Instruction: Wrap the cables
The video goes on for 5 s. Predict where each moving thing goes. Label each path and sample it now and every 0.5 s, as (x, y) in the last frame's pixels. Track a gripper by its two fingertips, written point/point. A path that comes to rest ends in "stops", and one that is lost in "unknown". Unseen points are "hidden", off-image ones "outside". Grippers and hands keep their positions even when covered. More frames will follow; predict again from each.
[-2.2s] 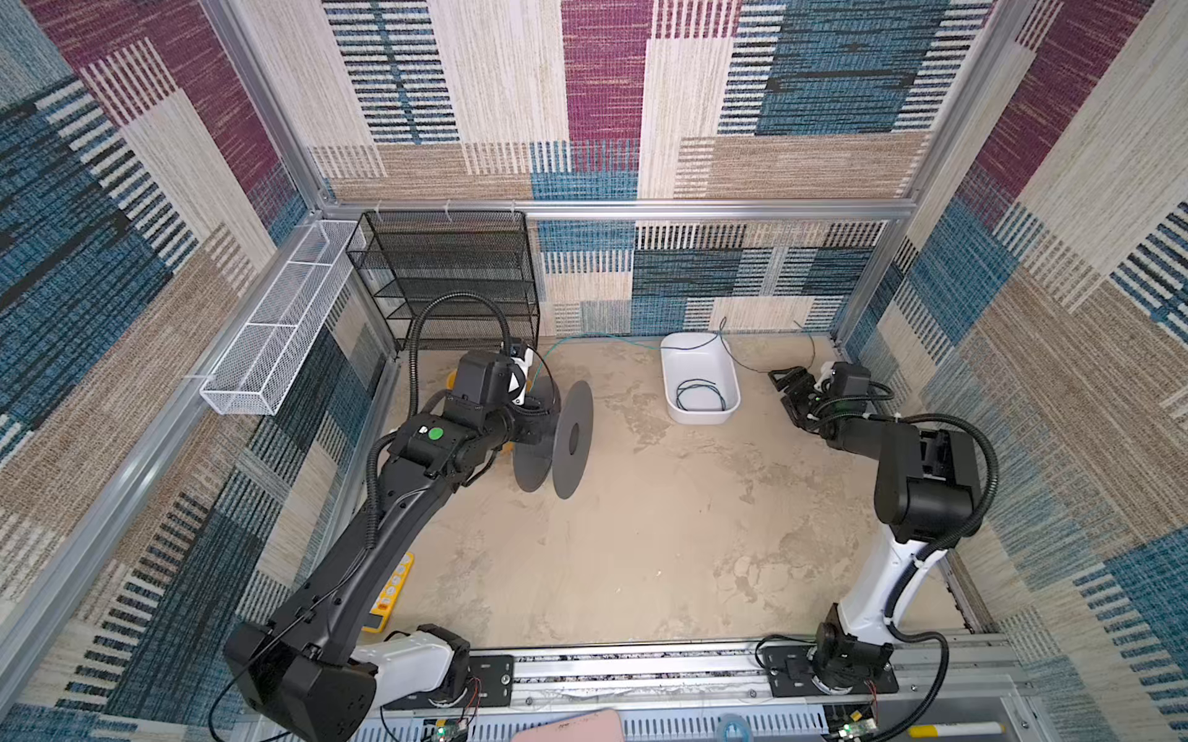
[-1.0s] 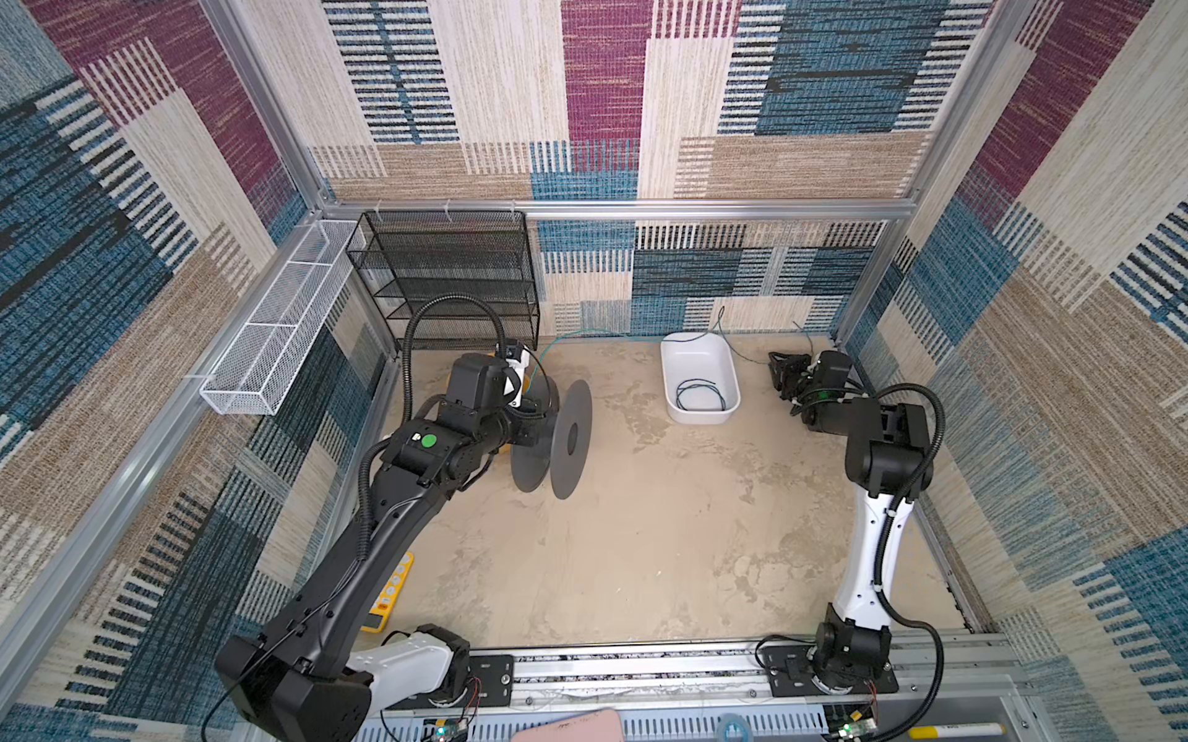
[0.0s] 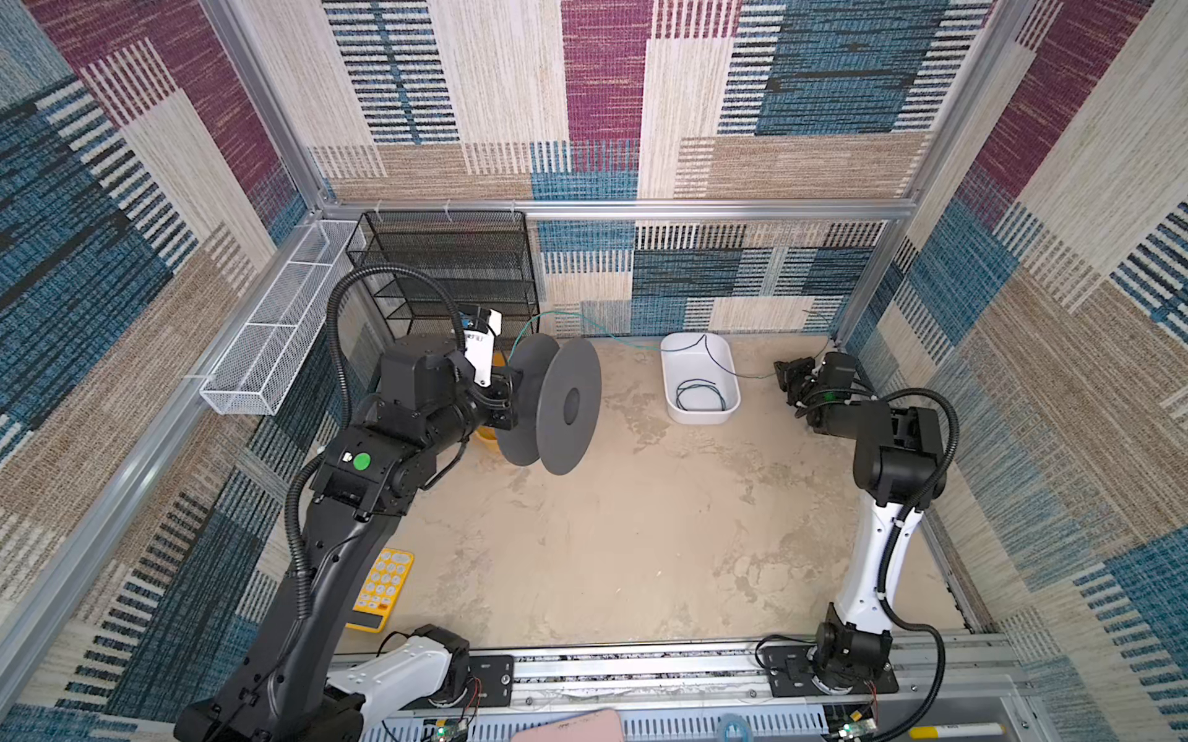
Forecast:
dark gray spool: (549, 403) (525, 343) (490, 265) (458, 234) (438, 224) (468, 236) (447, 204) (440, 206) (475, 269) (503, 341) (512, 374)
thin green cable: (672, 341) (676, 336) (665, 336) (650, 326) (635, 308) (642, 347) (642, 358) (657, 380) (713, 341) (742, 271) (704, 303)
robot's left gripper: (519, 373)/(522, 373) (485, 322)/(488, 322) (441, 262)/(443, 260) (405, 244)/(406, 242) (392, 236)/(394, 234) (447, 236)/(450, 235) (439, 210)/(442, 209) (429, 211)/(433, 210) (451, 264)/(454, 264) (473, 333)/(476, 334) (517, 403)/(519, 405)
robot's right gripper: (778, 362)/(778, 363) (786, 370)/(786, 370) (779, 390)/(780, 391) (759, 405)/(759, 406) (733, 385)/(733, 385) (727, 371)/(727, 371) (734, 371)/(735, 371) (750, 378)/(751, 378) (775, 271)/(775, 271) (807, 170)/(807, 170) (805, 144)/(805, 144)

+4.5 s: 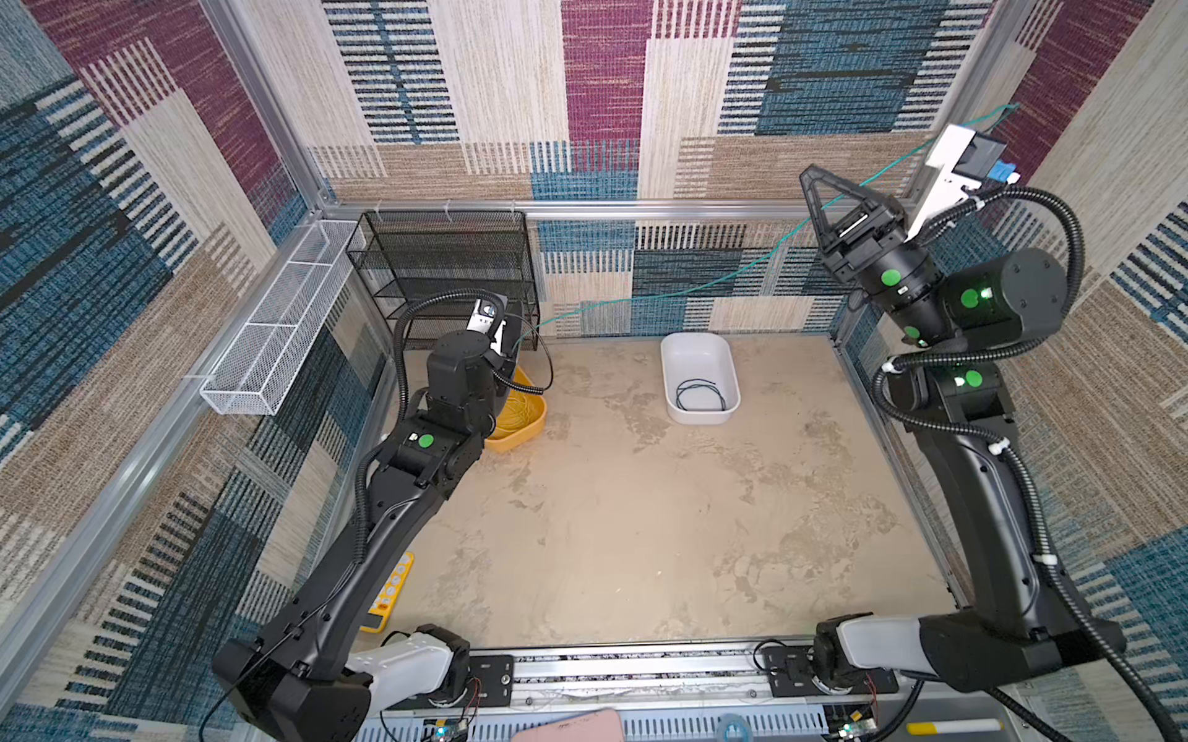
dark gray spool: (503, 341) (512, 374) (520, 406) (528, 418) (535, 347) (541, 276) (530, 260) (520, 238) (521, 232) (552, 269) (584, 333)
thin green cable: (742, 271) (704, 303) (666, 334) (635, 358) (635, 349) (635, 339) (631, 359) (622, 364) (603, 385) (647, 383) (684, 338)
robot's left gripper: (473, 333)/(476, 334) (517, 403)/(519, 405) (507, 426)/(509, 429) (499, 408)/(502, 410) (532, 320)/(535, 322) (500, 250)/(503, 250) (482, 246)/(485, 245) (466, 236)/(467, 235) (483, 224)/(486, 223) (529, 249)/(532, 249) (561, 308)/(563, 308)
robot's right gripper: (807, 170)/(807, 170) (805, 144)/(806, 144) (770, 189)/(770, 189) (755, 251)/(755, 252) (745, 337)/(745, 338) (713, 386)/(713, 387) (701, 409)/(701, 409) (682, 407)/(683, 407) (633, 411)/(633, 411) (664, 367)/(665, 367) (716, 289)/(717, 289)

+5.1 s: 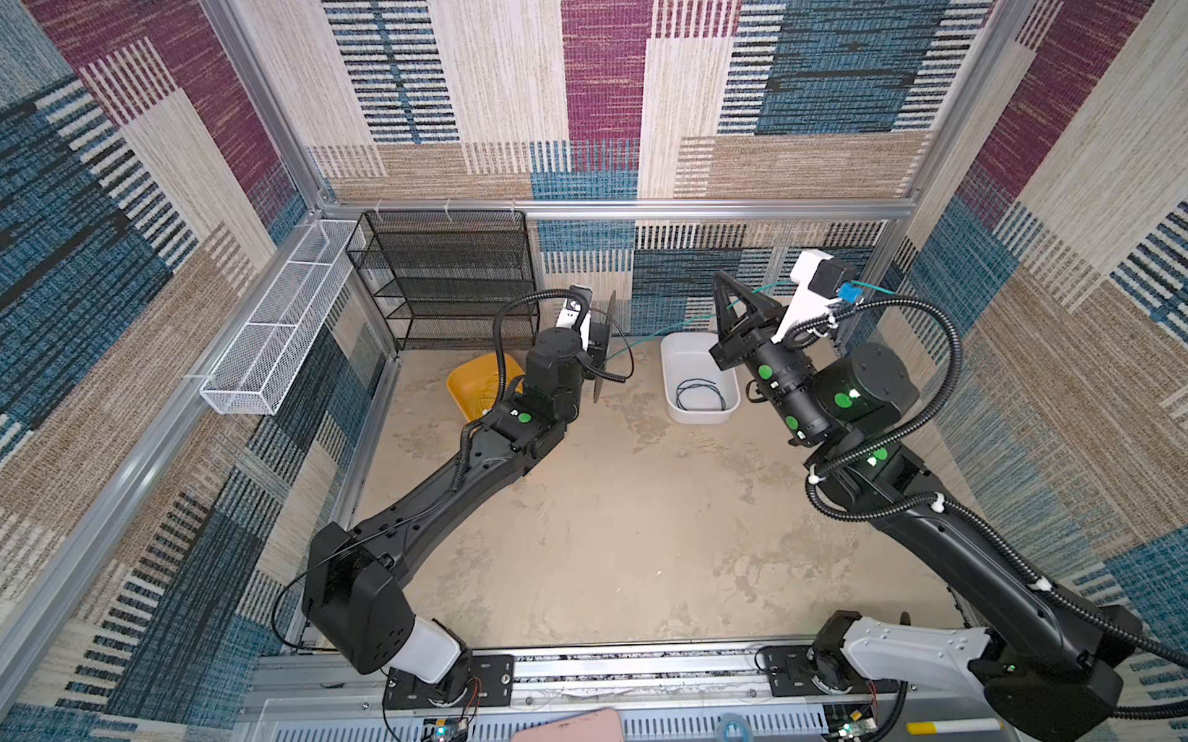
dark gray spool: (590, 347) (601, 393) (599, 403) (597, 412) (604, 409) (619, 387) (617, 381) (609, 405) (604, 416) (597, 417) (590, 423)
thin green cable: (691, 326) (698, 282) (678, 318) (658, 355) (653, 384) (656, 395) (653, 392) (653, 391) (661, 383) (666, 364) (662, 369)
robot's left gripper: (569, 319)/(571, 320) (582, 373)/(584, 374) (559, 423)/(561, 424) (565, 430)/(568, 431) (571, 421)/(573, 422) (587, 390)/(589, 391) (581, 376)/(583, 377) (577, 403)/(580, 404) (571, 407)/(574, 408) (569, 404)/(572, 405) (562, 412)/(564, 412)
robot's right gripper: (718, 274)/(720, 274) (715, 223)/(716, 223) (669, 247)/(670, 248) (666, 296)/(667, 296) (685, 370)/(685, 370) (679, 402)/(679, 402) (677, 404)/(677, 407) (687, 376)/(686, 384) (686, 378)/(688, 397) (703, 380)/(714, 397) (761, 349)/(770, 377)

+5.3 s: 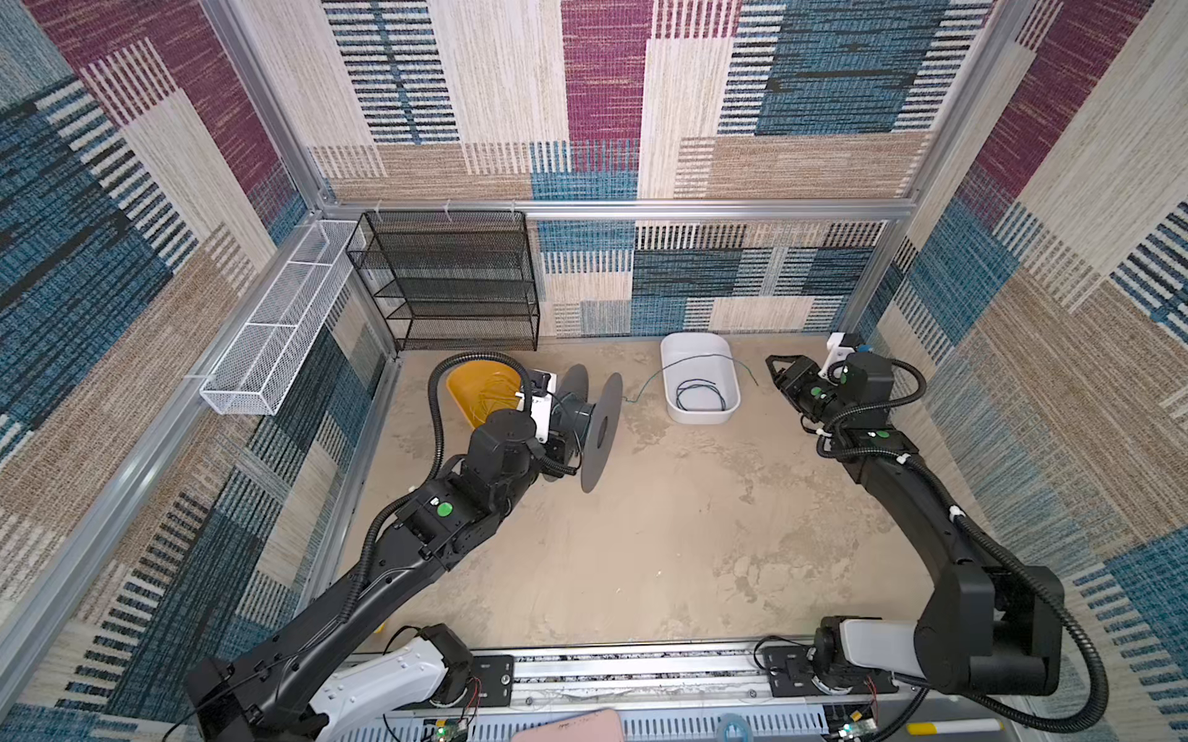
dark gray spool: (587, 427) (559, 445) (555, 451) (551, 458) (549, 460) (549, 444) (549, 362) (547, 289) (566, 274) (585, 316) (598, 356)
thin green cable: (659, 371) (629, 403) (625, 413) (622, 424) (620, 425) (619, 417) (608, 412) (601, 389) (629, 361) (643, 342) (645, 338)
robot's left gripper: (557, 414)/(560, 415) (538, 426)/(541, 427) (532, 433)/(534, 435) (531, 435)/(534, 437) (531, 434)/(533, 436) (531, 433)/(533, 435) (513, 364)/(516, 365) (526, 279)/(529, 279) (548, 259)/(551, 259) (563, 303)/(565, 304) (581, 357)/(584, 358)
robot's right gripper: (769, 358)/(779, 371) (730, 382)/(752, 383) (696, 435)/(717, 430) (707, 445)/(722, 442) (711, 447)/(716, 447) (715, 446)/(717, 446) (691, 484)/(692, 483) (649, 478)/(650, 477) (669, 418)/(670, 417) (690, 340)/(692, 339) (689, 267)/(691, 266)

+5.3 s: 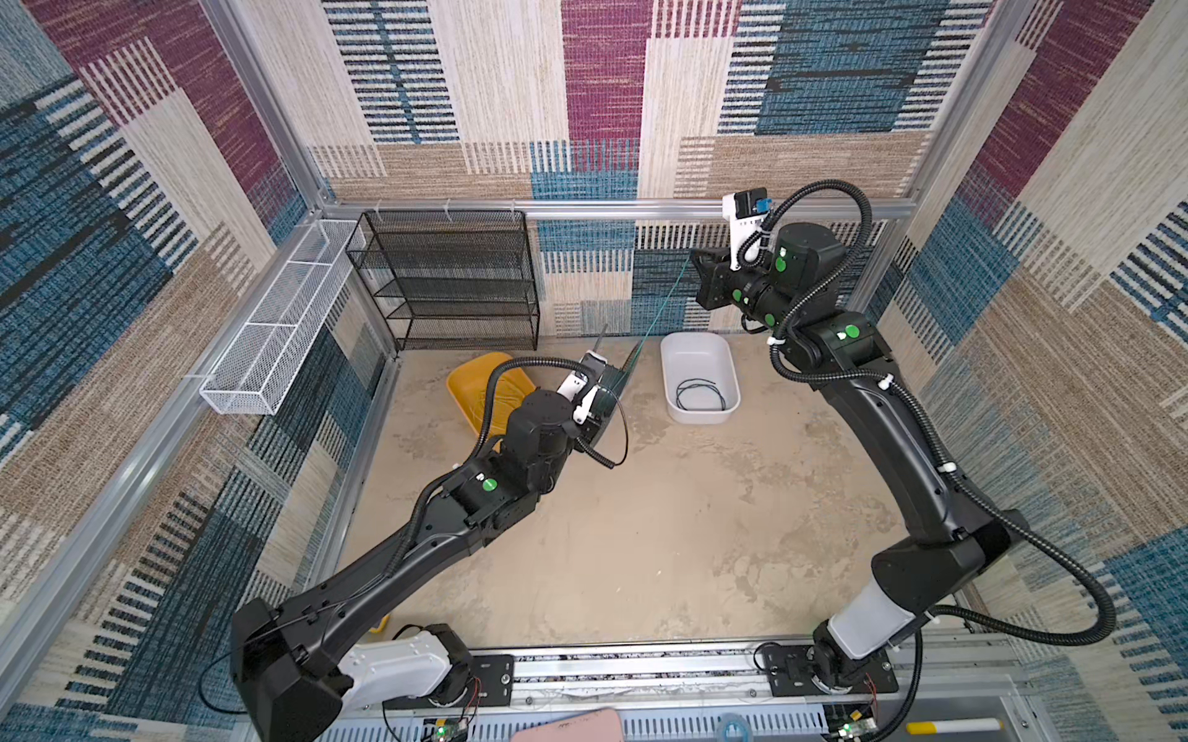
dark gray spool: (605, 380) (605, 393) (601, 412) (601, 422) (598, 414) (600, 367) (603, 343) (614, 351) (627, 371) (621, 393) (614, 425)
thin green cable: (646, 336) (636, 355) (626, 382) (619, 403) (607, 406) (605, 375) (605, 358) (614, 362) (627, 378) (623, 399) (616, 430)
robot's left gripper: (579, 385)/(581, 386) (572, 415)/(574, 416) (572, 428)/(574, 430) (572, 433)/(574, 435) (565, 402)/(568, 403) (562, 354)/(565, 354) (568, 328)/(571, 327) (586, 326)/(588, 325) (607, 342)/(610, 343) (601, 376)/(603, 377) (604, 412)/(607, 412)
robot's right gripper: (696, 251)/(698, 250) (677, 277)/(678, 277) (671, 310)/(672, 310) (673, 338)/(674, 338) (679, 371)/(680, 371) (653, 408)/(653, 408) (626, 423)/(627, 423) (623, 412)/(624, 412) (630, 422)/(632, 422) (636, 448)/(636, 448) (631, 476)/(632, 475)

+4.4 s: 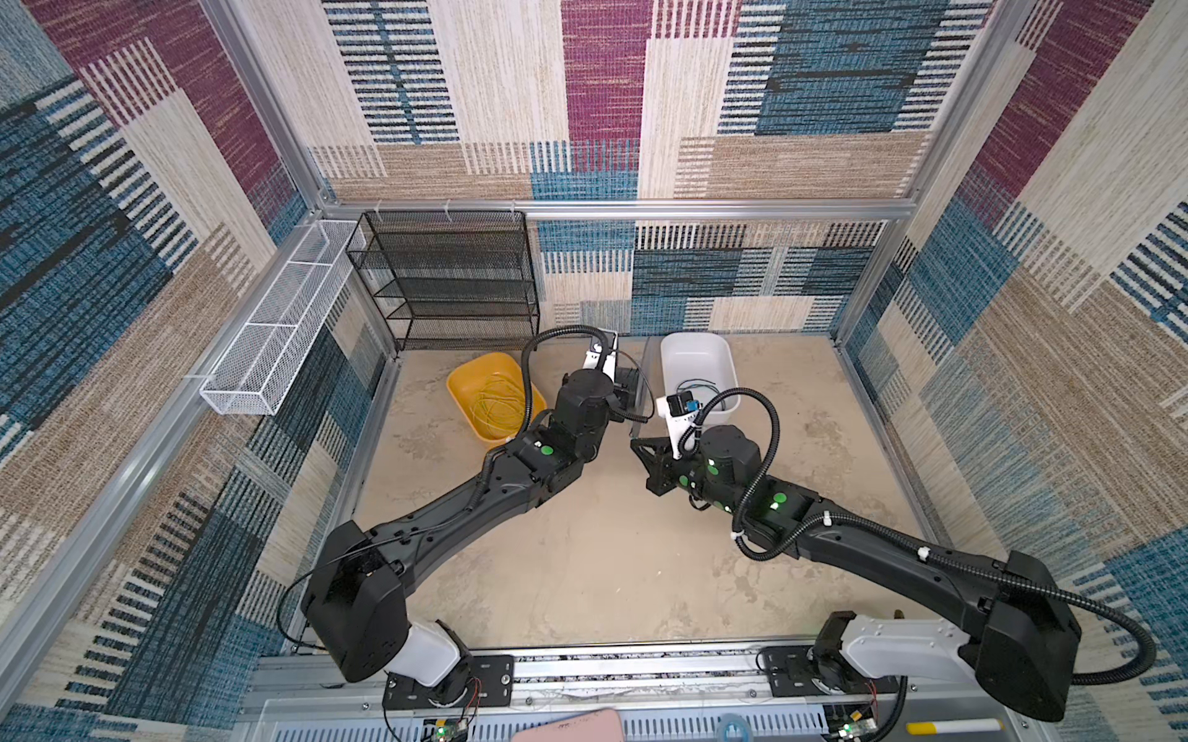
dark gray spool: (624, 386) (613, 423) (621, 433) (630, 443) (637, 451) (639, 452) (637, 450) (636, 448) (633, 454) (639, 475) (644, 485)
thin green cable: (626, 391) (614, 429) (622, 437) (630, 446) (638, 452) (642, 453) (640, 452) (639, 450) (633, 456) (639, 477) (644, 487)
robot's left gripper: (604, 365)/(607, 365) (598, 408)/(601, 409) (609, 430)/(612, 431) (617, 432)/(619, 432) (627, 449)/(629, 450) (632, 451)/(634, 452) (633, 453)/(635, 454) (631, 443)/(633, 445) (645, 440)/(646, 442) (665, 480)/(665, 482) (669, 502)/(667, 519)
robot's right gripper: (633, 441)/(634, 441) (632, 475)/(633, 475) (637, 492)/(638, 492) (641, 487)/(642, 487) (643, 510)/(644, 510) (645, 510)/(647, 510) (646, 489)/(648, 489) (690, 441)/(696, 442) (735, 422)/(750, 425) (730, 432)/(749, 436) (723, 433)/(749, 438)

